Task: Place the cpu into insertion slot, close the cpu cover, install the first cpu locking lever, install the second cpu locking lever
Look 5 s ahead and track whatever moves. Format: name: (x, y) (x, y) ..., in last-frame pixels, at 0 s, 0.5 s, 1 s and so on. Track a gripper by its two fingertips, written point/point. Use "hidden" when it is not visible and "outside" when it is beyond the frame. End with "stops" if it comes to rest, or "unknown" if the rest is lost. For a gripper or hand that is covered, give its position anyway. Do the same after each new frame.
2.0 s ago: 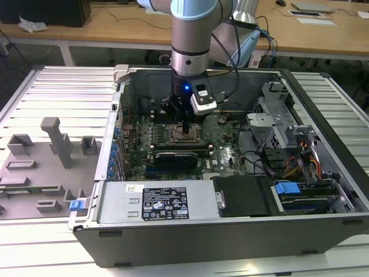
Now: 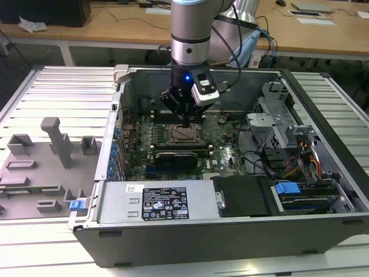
gripper: (187, 126)/(187, 126) (187, 126)/(187, 126) (187, 126)/(187, 126) (187, 126)/(187, 126) (188, 127)/(187, 127) (188, 129)/(188, 129) (188, 132)/(188, 132) (188, 135)/(188, 135) (185, 135)/(185, 135) (183, 137)/(183, 137) (182, 140)/(181, 140)

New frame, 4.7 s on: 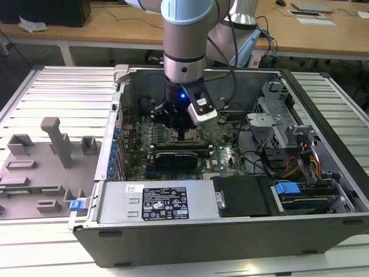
gripper: (183, 139)/(182, 139) (181, 140)/(181, 140) (180, 140)/(180, 140) (180, 141)/(180, 141) (178, 142)/(178, 142) (174, 142)/(174, 142) (173, 143)/(172, 143) stops

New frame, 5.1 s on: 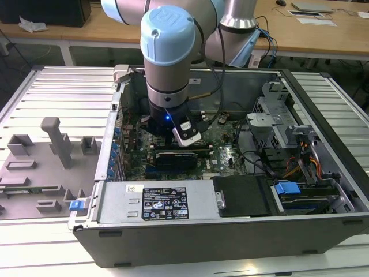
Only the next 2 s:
gripper: (170, 142)/(170, 142) (170, 136)/(170, 136) (175, 136)/(175, 136) (187, 136)/(187, 136) (188, 131)/(188, 131)

